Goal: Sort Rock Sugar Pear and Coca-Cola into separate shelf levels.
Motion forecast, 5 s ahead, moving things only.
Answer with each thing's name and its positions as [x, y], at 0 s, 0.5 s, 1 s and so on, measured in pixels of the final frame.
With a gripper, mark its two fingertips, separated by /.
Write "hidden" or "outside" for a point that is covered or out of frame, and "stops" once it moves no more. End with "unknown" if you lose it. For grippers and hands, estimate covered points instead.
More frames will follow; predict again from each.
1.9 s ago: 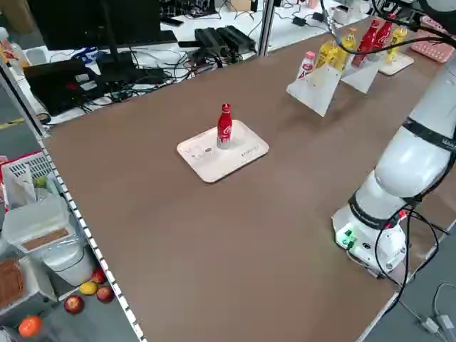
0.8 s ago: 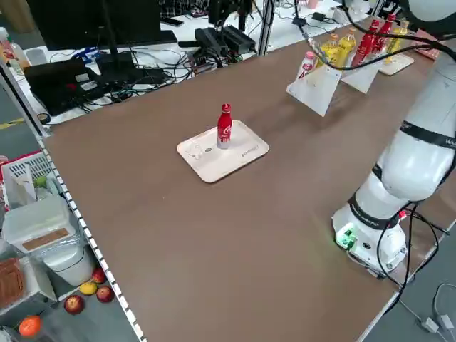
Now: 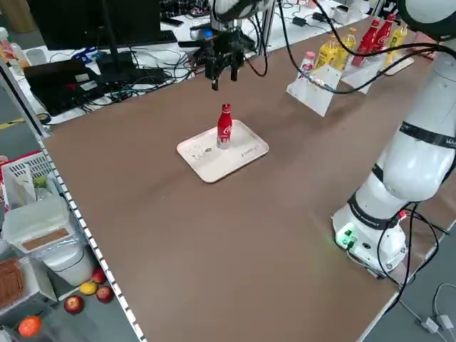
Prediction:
red Coca-Cola bottle: [224, 128] [224, 128] [224, 128] [224, 128] [224, 128] [224, 128] [233, 107] [243, 86] [266, 63] [309, 35] [335, 30]
yellow pear drink bottle: [396, 41] [396, 41] [396, 41] [396, 41] [396, 41] [396, 41] [396, 36] [397, 31] [394, 24] [386, 13] [382, 11]
left gripper: [215, 90]/[234, 81] [217, 99]/[234, 91] [218, 108]/[233, 102] [220, 115]/[233, 110] [221, 115]/[231, 111] [222, 114]/[229, 111] [231, 90]/[240, 87] [241, 66]/[250, 63] [265, 40]/[274, 38] [311, 13]/[319, 11] [338, 9]/[346, 7]
right gripper: [399, 16]/[413, 11] [399, 19]/[412, 15] [399, 22]/[410, 19] [399, 25]/[409, 22] [400, 25]/[408, 22] [400, 25]/[408, 23] [400, 20]/[408, 18] [400, 15]/[408, 12] [400, 11]/[408, 9] outside outside

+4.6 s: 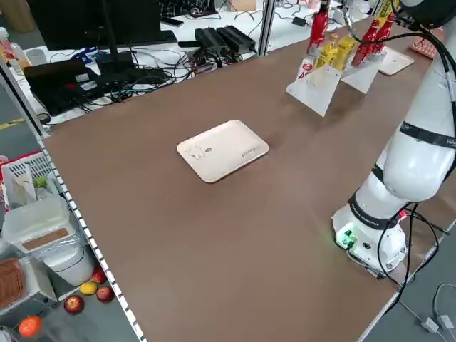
red Coca-Cola bottle: [318, 30] [340, 31] [362, 31] [354, 34] [350, 38] [348, 44] [345, 49] stops
yellow pear drink bottle: [385, 11] [382, 11] [379, 12] [373, 19] [368, 25] [364, 32] [361, 39] stops
left gripper: [320, 8]/[328, 6] [342, 10]/[350, 7] [364, 11]/[372, 9] [357, 15]/[365, 13] [354, 20]/[362, 18] [352, 25]/[360, 23] [350, 30]/[358, 28] outside outside outside outside
right gripper: outside outside outside [375, 3]/[382, 1] [372, 9]/[379, 7] [368, 16]/[375, 14] [363, 23]/[371, 21] outside outside outside outside

